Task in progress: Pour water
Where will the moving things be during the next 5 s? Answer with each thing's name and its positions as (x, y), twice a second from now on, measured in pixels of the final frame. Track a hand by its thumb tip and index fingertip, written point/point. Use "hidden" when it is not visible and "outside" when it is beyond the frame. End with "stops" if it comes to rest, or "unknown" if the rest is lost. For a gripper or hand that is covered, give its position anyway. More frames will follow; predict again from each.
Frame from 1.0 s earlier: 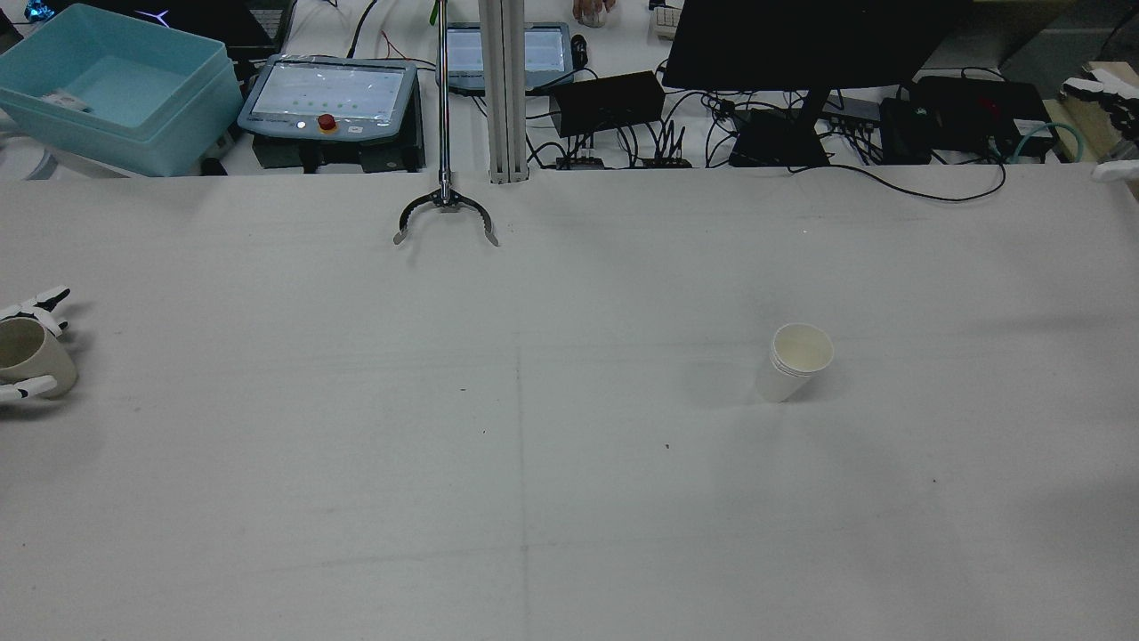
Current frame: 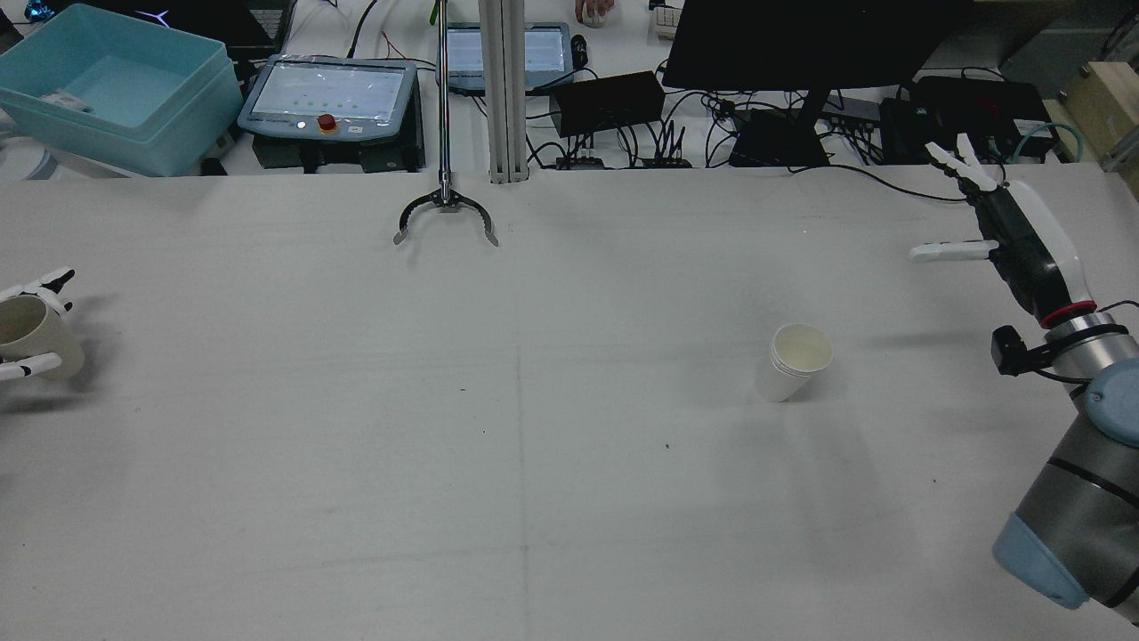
right robot hand: (909, 253)/(929, 160) (868, 301)/(879, 202) (826, 349)/(830, 244) (830, 373)/(835, 277) (818, 382)/(831, 290) (795, 380)/(812, 287) (774, 383)/(789, 294) (768, 381)/(774, 311) (767, 382)/(771, 314) (753, 386)/(759, 323) (744, 390)/(753, 331)

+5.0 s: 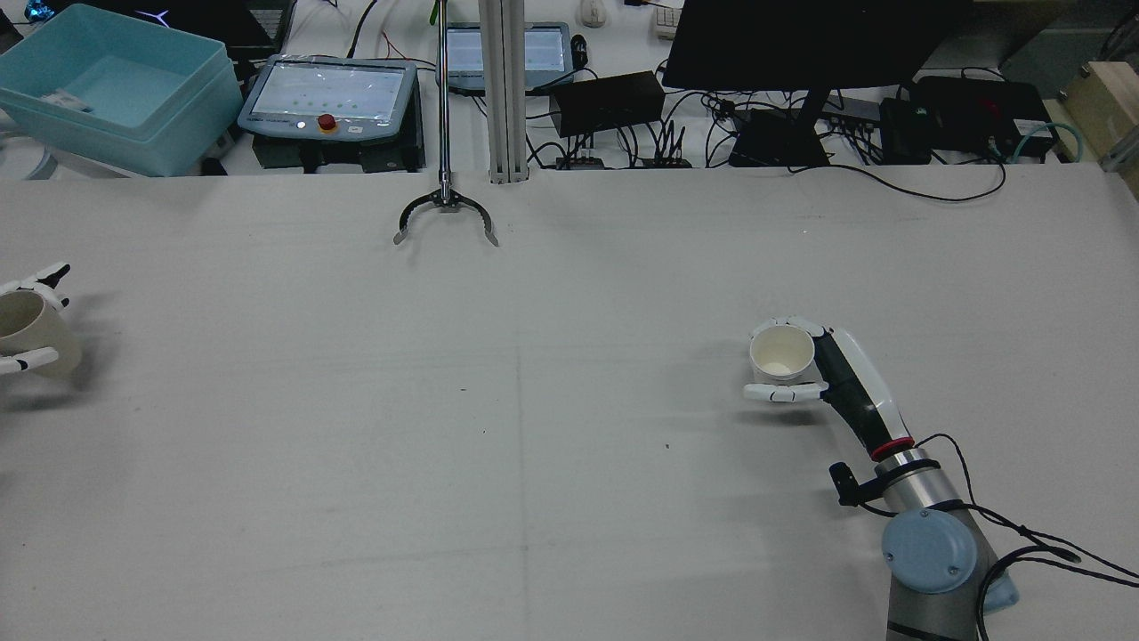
beige mug: (34, 333) (32, 330) (58, 307) (224, 276) (415, 289) (525, 313) (527, 313) (528, 312) (508, 296) (435, 243) (341, 218)
stack of white paper cups: (780, 365) (776, 381) (798, 327) (824, 265) (832, 215) (818, 180) (768, 178) (697, 197) (671, 195) (759, 144) (846, 106)
left robot hand: (57, 354)/(69, 267) (55, 351)/(68, 264) (89, 329)/(103, 240) (254, 300)/(269, 215) (440, 322)/(458, 234) (548, 353)/(568, 260) (550, 351)/(569, 258) (550, 349)/(569, 255) (530, 331)/(549, 236) (461, 274)/(476, 179) (371, 245)/(382, 153)
right robot hand: (744, 390)/(753, 331) (739, 382)/(765, 334) (761, 325)/(789, 282) (785, 260)/(817, 214) (790, 214)/(821, 160) (772, 189)/(801, 123) (721, 201)/(743, 123) (651, 235)/(663, 143) (625, 242)/(632, 142) (706, 180)/(726, 92) (791, 125)/(821, 53)

